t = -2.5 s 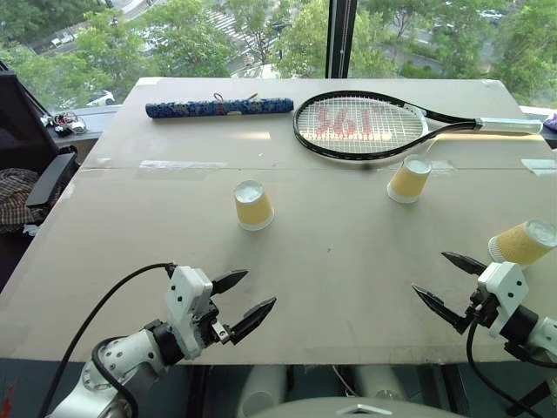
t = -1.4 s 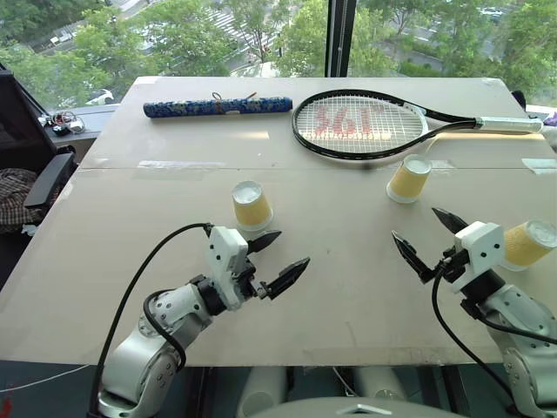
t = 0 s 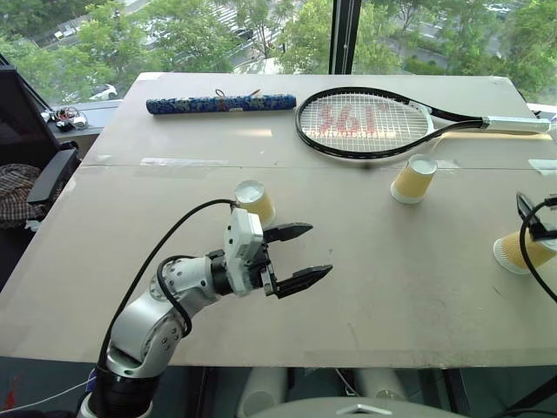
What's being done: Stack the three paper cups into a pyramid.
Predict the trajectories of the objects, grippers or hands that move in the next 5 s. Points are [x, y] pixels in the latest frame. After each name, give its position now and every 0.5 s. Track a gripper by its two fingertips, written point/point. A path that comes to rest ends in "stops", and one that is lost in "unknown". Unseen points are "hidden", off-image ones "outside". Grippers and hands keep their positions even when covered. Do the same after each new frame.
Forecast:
yellow paper cup: [525, 245] [525, 245] [533, 246] [464, 229] [374, 212] [362, 215] stops
yellow paper cup: [410, 179] [410, 179] [410, 179] [410, 179] [410, 179] [410, 179] [410, 179] [409, 196] [409, 214] [408, 226] [398, 223]
left gripper: [313, 226]/[332, 266] [316, 237]/[332, 280] [313, 236]/[328, 280] [305, 239]/[321, 280] [292, 240]/[313, 280] [285, 239]/[310, 278] [285, 235]/[309, 273] [280, 240]/[303, 281] [276, 244]/[297, 288] [272, 248]/[292, 293] [270, 253]/[290, 297]
right gripper: [555, 191]/[518, 192] [546, 219]/[508, 223] [550, 226]/[524, 236] [483, 216]/[457, 225] [389, 197]/[367, 212] [394, 162]/[363, 192] [415, 157]/[391, 169] [415, 172]/[390, 188] [414, 187]/[390, 207] [413, 199]/[390, 221] [401, 198]/[379, 220]

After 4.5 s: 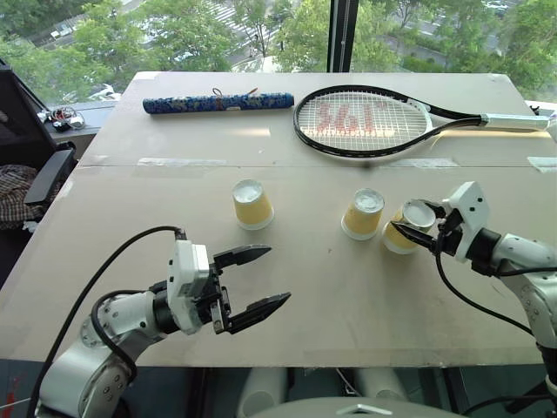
yellow paper cup: [253, 206] [253, 206] [253, 206] [253, 206] [253, 206] [297, 195] [351, 182] [405, 169] [406, 180] [402, 188] [402, 190]
left gripper: [272, 248]/[292, 293] [270, 253]/[290, 297] [270, 252]/[291, 296] [234, 229]/[261, 257] [227, 201]/[252, 222] [283, 183]/[304, 204] [345, 168]/[361, 189] [406, 153]/[418, 173] [406, 165]/[418, 185] [355, 185]/[371, 207] [295, 203]/[315, 228]
right gripper: [413, 199]/[390, 221] [401, 198]/[379, 220] [398, 193]/[373, 225] [423, 187]/[399, 226] [408, 230]/[389, 286] [440, 231]/[416, 280] [481, 231]/[450, 272] [521, 231]/[485, 263] [506, 211]/[481, 253] [499, 220]/[474, 258] [493, 230]/[467, 264]

